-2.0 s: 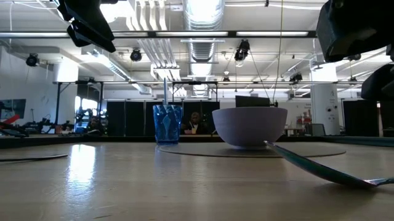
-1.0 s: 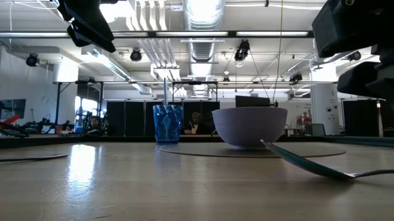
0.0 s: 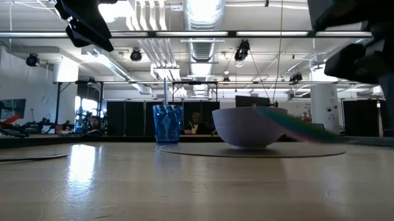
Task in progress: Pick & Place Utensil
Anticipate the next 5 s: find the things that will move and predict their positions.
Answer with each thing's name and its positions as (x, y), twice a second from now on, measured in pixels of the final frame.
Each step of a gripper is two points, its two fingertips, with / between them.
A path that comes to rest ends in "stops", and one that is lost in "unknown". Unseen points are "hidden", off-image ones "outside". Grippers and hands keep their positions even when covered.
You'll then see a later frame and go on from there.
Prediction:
iridescent spoon: (332, 133) (288, 57) (257, 36) (236, 33) (222, 44) (218, 51) (215, 54) (213, 52) (211, 49) (209, 47) (209, 46)
robot's left gripper: (111, 41)/(110, 30) (114, 36)/(114, 23) (123, 29)/(124, 14) (152, 15)/outside (169, 26)/(171, 3) (178, 31)/(182, 11) (180, 39)/(185, 21) (180, 47)/(186, 32) (177, 54)/(183, 43) (179, 51)/(180, 48) (179, 53)/(179, 53)
robot's right gripper: outside (345, 75)/(344, 75) (278, 34)/(278, 34) (249, 47)/(249, 47) (245, 54)/(245, 53) (233, 53)/(233, 53) (226, 54)/(226, 54) (223, 51)/(223, 51) (219, 46)/(219, 45) (219, 45)/(218, 45) (218, 45)/(216, 43)

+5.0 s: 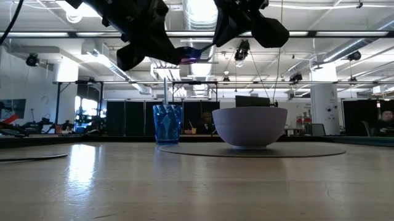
iridescent spoon: (209, 46) (209, 42) (208, 38) (207, 33) (205, 32) (199, 34) (193, 37) (192, 38) (195, 35) (198, 25) (196, 16)
robot's left gripper: (179, 53)/(179, 53) (179, 52)/(179, 52) (180, 54)/(180, 54) (182, 53)/(182, 53) (177, 51)/(177, 51) (173, 47)/(173, 47) (162, 54)/(162, 54) (162, 53)/(162, 53) (165, 54)/(165, 54) (177, 43)/(177, 43) (182, 37)/(182, 37)
robot's right gripper: (218, 45)/(216, 43) (218, 48)/(212, 39) (222, 32)/(215, 21) (225, 22)/(220, 11) (225, 23)/(220, 11) (229, 25)/(222, 11) (235, 14)/outside (256, 3)/outside (275, 24)/(272, 24) (289, 43)/(287, 44) (269, 22)/(269, 33)

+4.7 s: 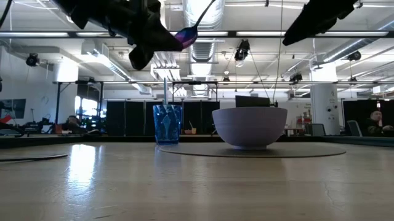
iridescent spoon: (199, 21) (194, 13) (196, 12) (199, 15) (199, 15) (199, 16) (199, 17) (200, 21) (210, 26) (238, 29) (264, 39)
robot's left gripper: (181, 40)/(181, 40) (181, 36)/(181, 36) (182, 30)/(182, 30) (186, 38)/(186, 38) (186, 38)/(186, 38) (186, 39)/(186, 39) (186, 41)/(186, 39) (184, 46)/(185, 41) (184, 51)/(185, 36) stops
robot's right gripper: (286, 38)/(284, 43) (260, 3)/(259, 17) outside/(235, 4) outside outside outside outside outside outside outside outside

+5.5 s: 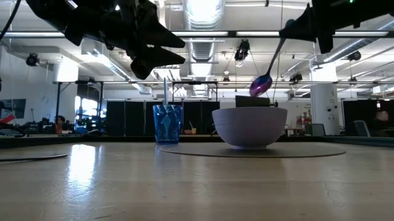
iridescent spoon: (272, 64) (275, 81) (272, 94) (269, 106) (266, 114) (266, 116) (266, 117) (266, 118) stops
robot's left gripper: (183, 53)/(184, 39) (183, 53)/(184, 39) (183, 53)/(184, 39) (183, 53)/(184, 39) (183, 53)/(184, 39) (183, 53)/(184, 39) (183, 53)/(184, 39) (183, 53)/(184, 38) (183, 53)/(184, 38) (182, 54)/(183, 39) (181, 43)/(181, 27)
robot's right gripper: (279, 34)/(279, 34) (282, 55)/(282, 55) (285, 73)/(285, 74) (281, 84)/(281, 85) (276, 91)/(276, 92) (278, 96)/(279, 96) (279, 97)/(279, 98) (279, 99)/(281, 101) (277, 96)/(282, 101) (276, 92)/(282, 99) (282, 88)/(288, 95)

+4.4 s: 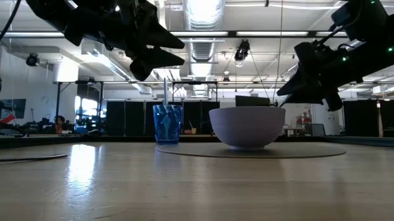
robot's left gripper: (183, 54)/(183, 40) (181, 45)/(182, 29) (176, 29)/(175, 13) (159, 25)/(158, 9) (122, 30)/(123, 12) (71, 39)/(77, 20) (22, 43)/(28, 22) outside outside outside outside
robot's right gripper: (276, 95)/(282, 101) (281, 88)/(287, 95) (285, 82)/(290, 89) (285, 59)/(287, 68) (281, 25)/(282, 33) (277, 18)/(277, 25) (278, 21)/(279, 29) (282, 29)/(282, 34) stops

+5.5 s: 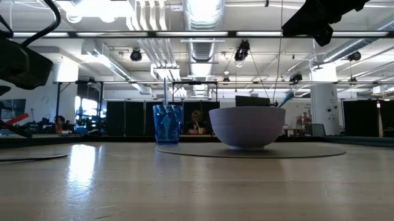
metal fork: (12, 160) (12, 160) (17, 160) (18, 157) (28, 139) (60, 101) (127, 75) (145, 65) (163, 54) (169, 48) (168, 47)
robot's left gripper: outside outside outside outside outside (72, 88)/(72, 88) (136, 58)/(136, 58) (167, 49)/(167, 49) (174, 38)/(174, 38) (174, 33)/(174, 33) (172, 33)/(173, 33)
robot's right gripper: (282, 30)/(283, 34) (282, 30)/(283, 34) (282, 30)/(283, 34) (282, 30)/(283, 34) (283, 29)/(283, 34) (283, 28)/(283, 32) (282, 34)/(282, 38) (264, 47)/(264, 51) (240, 27)/(239, 33) (217, 12)/(217, 23) outside/(191, 14)

